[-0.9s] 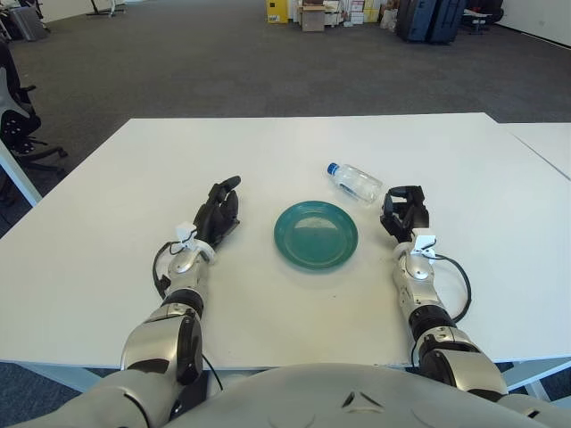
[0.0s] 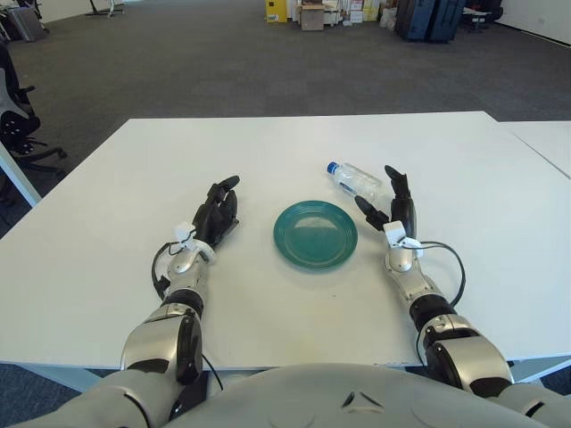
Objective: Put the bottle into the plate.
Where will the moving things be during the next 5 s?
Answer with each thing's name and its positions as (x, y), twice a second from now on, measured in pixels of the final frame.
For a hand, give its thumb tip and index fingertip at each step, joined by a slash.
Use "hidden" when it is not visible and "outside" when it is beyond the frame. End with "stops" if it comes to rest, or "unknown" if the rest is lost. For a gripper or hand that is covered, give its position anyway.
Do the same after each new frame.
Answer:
clear plastic bottle with blue cap: (356, 183) (356, 183) (356, 183) (356, 183) (355, 183) (353, 184) (350, 185) (351, 188) (351, 186) (347, 166) (342, 165)
hand on the right: (356, 197)/(386, 166) (350, 183)/(378, 142) (344, 179)/(369, 134) (342, 186)/(362, 141) (342, 199)/(358, 159) (342, 204)/(357, 164) (343, 210)/(355, 169) (344, 207)/(355, 174) (345, 201)/(355, 173) (343, 181)/(352, 152) (338, 180)/(346, 149)

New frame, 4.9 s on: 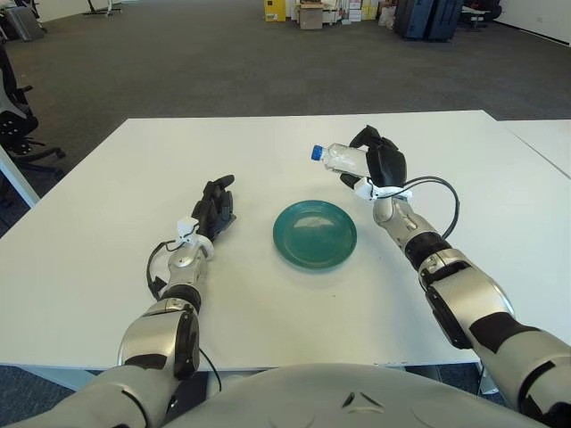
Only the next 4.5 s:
clear plastic bottle with blue cap: (345, 160) (330, 182) (317, 202) (315, 219) (318, 229) stops
hand on the right: (341, 176)/(350, 145) (328, 198)/(333, 166) (318, 219)/(319, 185) (317, 238)/(315, 203) (319, 248)/(318, 211) (324, 243)/(320, 197) (332, 227)/(333, 176) (339, 210)/(349, 153) (366, 192)/(374, 161) (368, 185)/(376, 170)

